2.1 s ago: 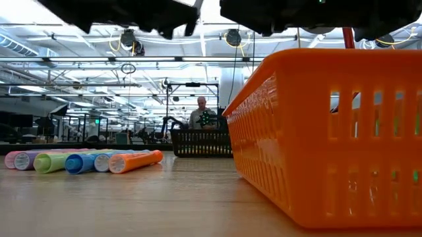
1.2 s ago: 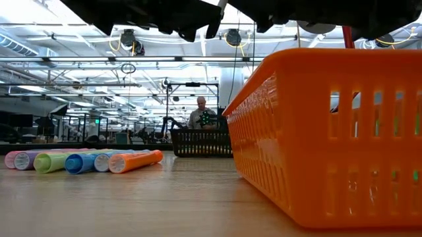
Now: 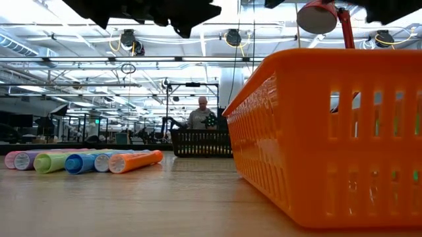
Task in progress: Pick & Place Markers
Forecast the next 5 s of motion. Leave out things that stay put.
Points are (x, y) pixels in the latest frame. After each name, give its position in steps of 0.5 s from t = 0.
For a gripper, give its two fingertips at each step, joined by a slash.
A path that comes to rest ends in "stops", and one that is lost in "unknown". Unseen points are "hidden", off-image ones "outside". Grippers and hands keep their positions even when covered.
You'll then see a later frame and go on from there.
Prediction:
robot's left gripper: (219, 8)/outside (199, 23)/(195, 17) (195, 37)/(193, 33) (193, 41)/(191, 38) (179, 54)/(177, 53) (98, 108)/(105, 110) (55, 143)/(66, 147) (36, 144)/(46, 149) (45, 140)/(53, 144) (54, 141)/(59, 144) (25, 147)/(34, 152)

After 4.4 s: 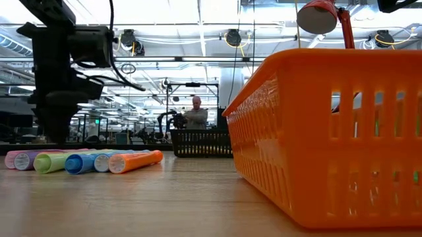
grey marker with pink cap: hidden hidden hidden hidden hidden hidden hidden hidden (112, 106) (158, 45) (192, 5)
robot's left gripper: (55, 141)/(60, 144) (26, 147)/(34, 152) (46, 153)/(54, 156) (83, 146)/(88, 149) (42, 146)/(50, 150) (28, 149)/(41, 152) (26, 157)/(39, 160) (32, 160)/(35, 161) (80, 133)/(81, 133) (181, 25)/(181, 24) outside

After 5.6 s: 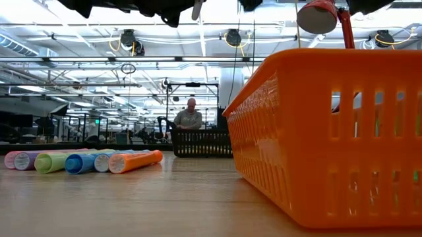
robot's left gripper: outside outside outside outside outside (203, 14)/(196, 6) (175, 26)/(171, 21) (163, 34)/(159, 29) stops
robot's right gripper: outside outside/(208, 3) outside outside outside outside outside outside outside outside outside

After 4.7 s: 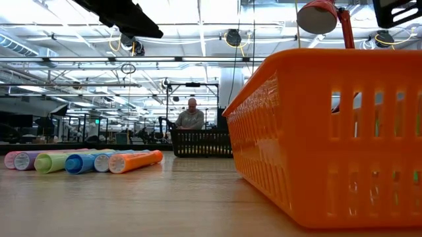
robot's left gripper: (162, 35)/(158, 30) (162, 35)/(158, 30) (157, 44)/(153, 38) (81, 122)/(86, 122) (50, 152)/(57, 152) (48, 152)/(53, 152) (41, 150)/(44, 149) (43, 161)/(43, 163) (42, 165)/(42, 166) (95, 112)/(94, 111) outside
robot's right gripper: outside outside/(406, 8) outside outside outside outside outside outside outside outside outside

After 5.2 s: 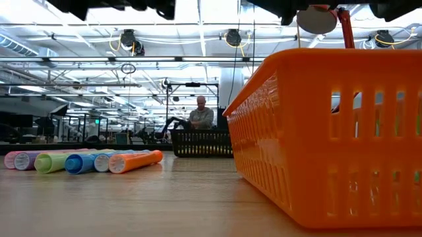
dark marker: (171, 3) (199, 3) (203, 5) (210, 9) hidden hidden hidden hidden hidden hidden hidden
robot's left gripper: outside outside (204, 0)/outside (205, 3)/outside (183, 9)/outside (180, 18)/(174, 9) (172, 38)/(165, 29) (109, 115)/(115, 114) (86, 143)/(96, 144) (96, 149)/(106, 149) (82, 156)/(89, 159)
robot's right gripper: outside outside outside outside outside outside outside/(413, 12) outside outside stops

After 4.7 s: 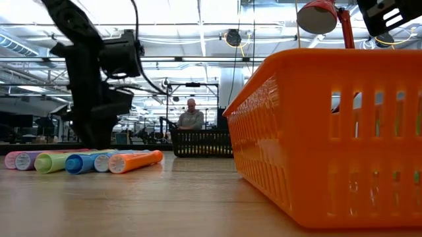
yellow highlighter: hidden hidden hidden (98, 132) (154, 36) (187, 9) (192, 10) (192, 11) hidden hidden hidden
robot's left gripper: (89, 157)/(98, 159) (72, 157)/(79, 160) (74, 158)/(76, 160) (73, 146)/(73, 147) (164, 36)/(162, 35) (194, 8)/(192, 6) (195, 12)/(193, 11) (195, 11)/(193, 9) (196, 12)/outside (169, 41)/(164, 33) (166, 45)/(162, 38)
robot's right gripper: outside outside outside outside/(357, 3) (269, 9)/(264, 21) outside/(217, 11) outside (181, 9)/(182, 10) outside outside outside

